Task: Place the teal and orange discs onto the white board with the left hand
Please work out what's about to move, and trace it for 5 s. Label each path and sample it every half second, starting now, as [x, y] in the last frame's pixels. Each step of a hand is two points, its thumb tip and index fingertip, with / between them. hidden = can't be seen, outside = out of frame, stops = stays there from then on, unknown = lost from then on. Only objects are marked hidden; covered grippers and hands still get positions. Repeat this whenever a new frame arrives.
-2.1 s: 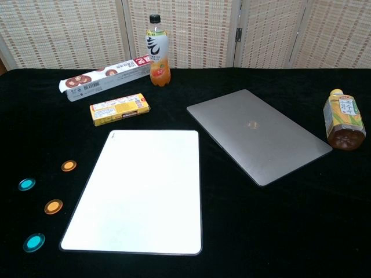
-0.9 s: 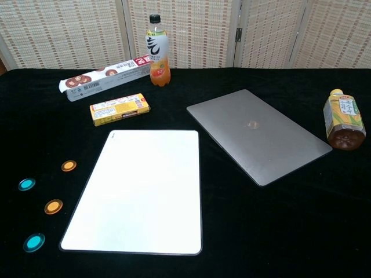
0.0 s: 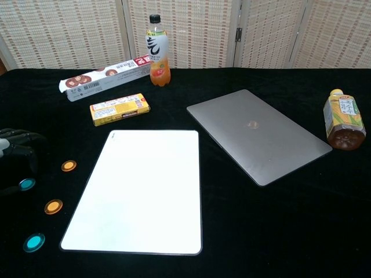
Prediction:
teal disc: [27, 184] [27, 184] [26, 184] [34, 174] [72, 156] [117, 158] [125, 162] stops
silver and black robot hand: [19, 188]/[35, 171] [17, 192]/[34, 176] [19, 192]/[34, 179] [29, 182]/[41, 169] [68, 164]/[79, 152] [111, 162]/[128, 146] [96, 166]/[114, 149] [60, 193]/[79, 176] [27, 230]/[51, 211] [13, 249]/[39, 228] [13, 254]/[40, 232]

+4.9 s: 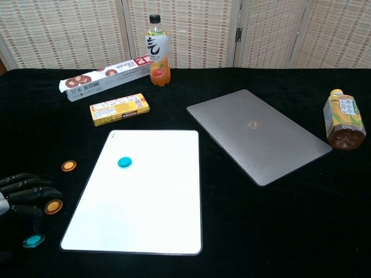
teal disc: [34, 240] [32, 243] [30, 244] [27, 238] [60, 175] [119, 153] [144, 155] [154, 166] stops
silver and black robot hand: [12, 254]/[38, 232] [16, 255]/[46, 231] [20, 254]/[42, 235] [17, 248]/[37, 230] [53, 185]/[70, 169] [112, 162]/[126, 149] [139, 163]/[150, 152] [145, 167]/[160, 155] [116, 140]/[132, 125] [72, 159]/[86, 144] [65, 169]/[79, 154]

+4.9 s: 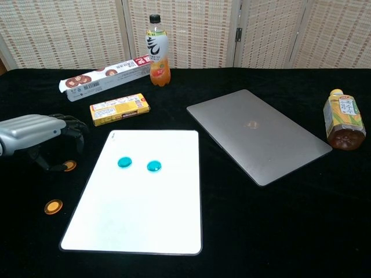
orange disc: [68, 166] [68, 166] [70, 165] [75, 162] [88, 171] [104, 182] [113, 191] [115, 195] stops
silver and black robot hand: [66, 167]/[80, 153] [61, 173]/[74, 160] [64, 172]/[76, 160] [69, 169]/[81, 157] [83, 178]/[96, 165] [97, 190]/[111, 177] [104, 195]/[125, 177] [83, 194]/[106, 174] [53, 205]/[75, 186] [47, 216]/[68, 195] [48, 216]/[65, 200]

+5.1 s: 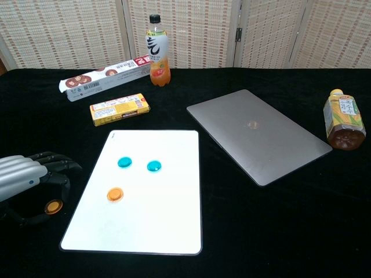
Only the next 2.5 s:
orange disc: [53, 207] [57, 200] [87, 179] [131, 181] [146, 191] [150, 194]
silver and black robot hand: [49, 216]/[64, 201] [51, 208]/[66, 195] [81, 187]/[96, 175] [126, 190]/[141, 179] [140, 199]/[155, 188] [143, 200]/[159, 189]

